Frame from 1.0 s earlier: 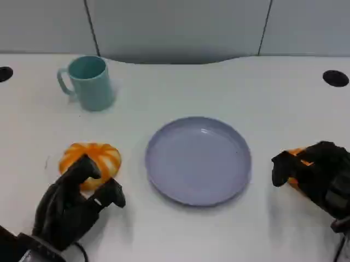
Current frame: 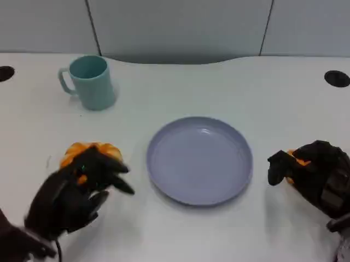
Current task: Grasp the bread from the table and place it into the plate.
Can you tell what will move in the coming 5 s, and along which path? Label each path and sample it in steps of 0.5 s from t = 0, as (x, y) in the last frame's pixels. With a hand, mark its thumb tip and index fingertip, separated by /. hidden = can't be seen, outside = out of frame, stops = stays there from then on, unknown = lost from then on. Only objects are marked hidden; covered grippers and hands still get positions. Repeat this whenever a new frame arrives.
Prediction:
orange striped round bread: (90, 166) (90, 166) (90, 166) (92, 163) (136, 138) (181, 114) (182, 139) (184, 158) (188, 160) stops
left robot hand: (106, 194)/(132, 192) (109, 155)/(115, 87) (102, 176)/(97, 128) (108, 172)/(100, 140) (146, 156)/(146, 121) (183, 139)/(192, 101) (189, 144)/(197, 93) (166, 139)/(176, 82) (143, 155)/(138, 110) (131, 183)/(110, 152) (126, 193)/(108, 163)
right robot hand: (272, 182)/(289, 159) (271, 181)/(286, 157) (269, 180)/(284, 157) (268, 180)/(283, 157) (264, 178)/(279, 156) (260, 175)/(275, 154) (257, 178)/(271, 155) (254, 180)/(266, 155) (260, 179)/(273, 155) (269, 181)/(284, 157) (272, 183)/(288, 160)

